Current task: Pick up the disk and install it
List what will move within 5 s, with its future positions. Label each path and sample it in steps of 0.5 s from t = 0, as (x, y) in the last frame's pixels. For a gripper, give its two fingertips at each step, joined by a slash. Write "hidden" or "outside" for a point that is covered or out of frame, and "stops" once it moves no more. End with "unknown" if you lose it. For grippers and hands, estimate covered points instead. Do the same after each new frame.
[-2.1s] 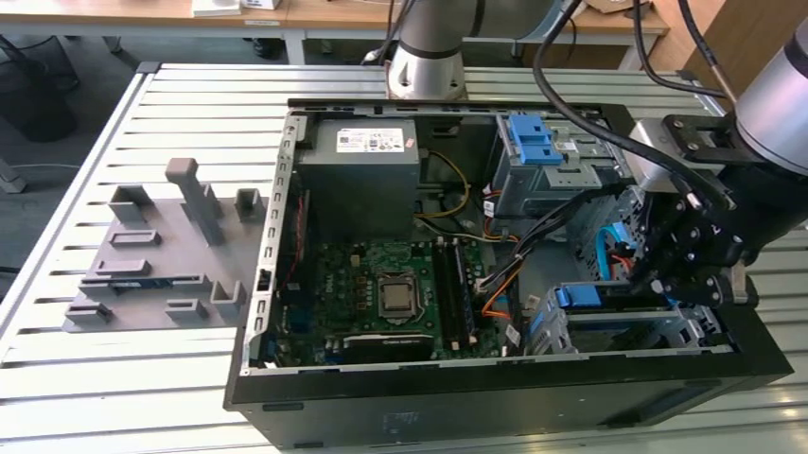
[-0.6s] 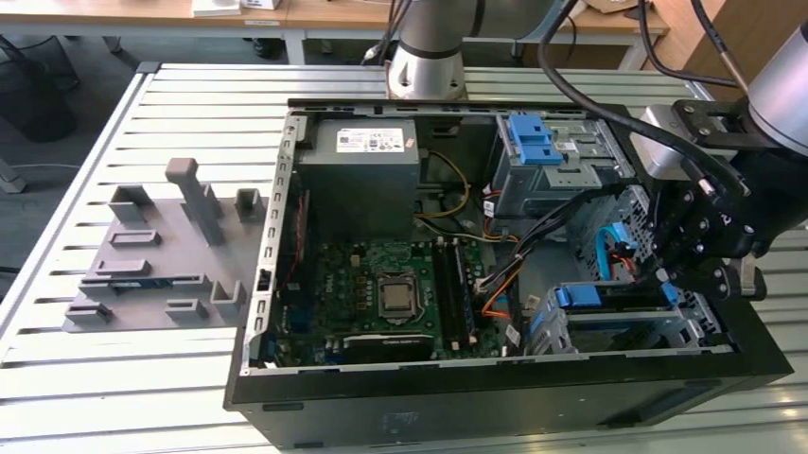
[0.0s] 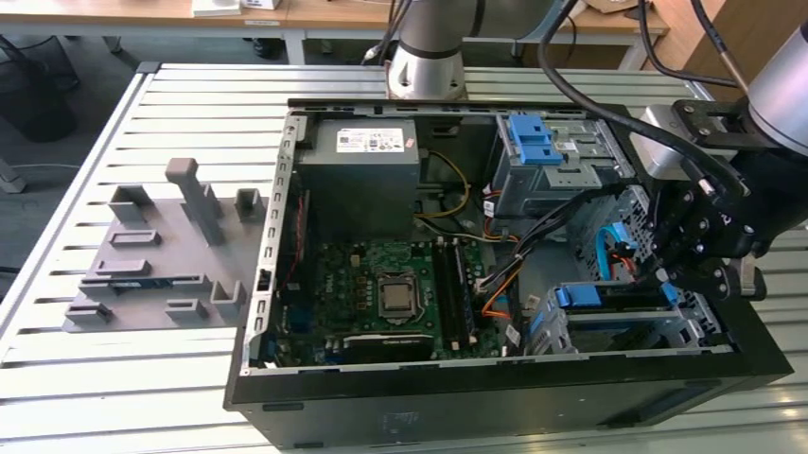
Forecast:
black robot gripper: (633, 277)/(636, 284) (630, 277)/(634, 284) (631, 276)/(635, 282) (635, 272)/(639, 279) (637, 269)/(641, 275) (640, 266)/(643, 272) (637, 264)/(641, 270) (633, 263)/(637, 269) (631, 261)/(635, 267) stops

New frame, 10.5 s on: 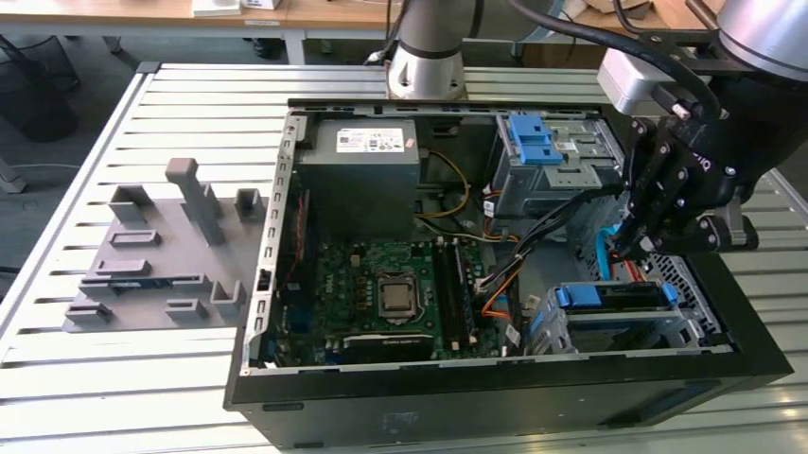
black robot gripper: (616, 250)/(620, 256) (614, 251)/(618, 258) (611, 253)/(615, 259) (610, 253)/(614, 260) (610, 255)/(614, 261) (610, 258)/(614, 264) (609, 261)/(613, 268) (608, 265)/(612, 271) (607, 268)/(611, 274) stops

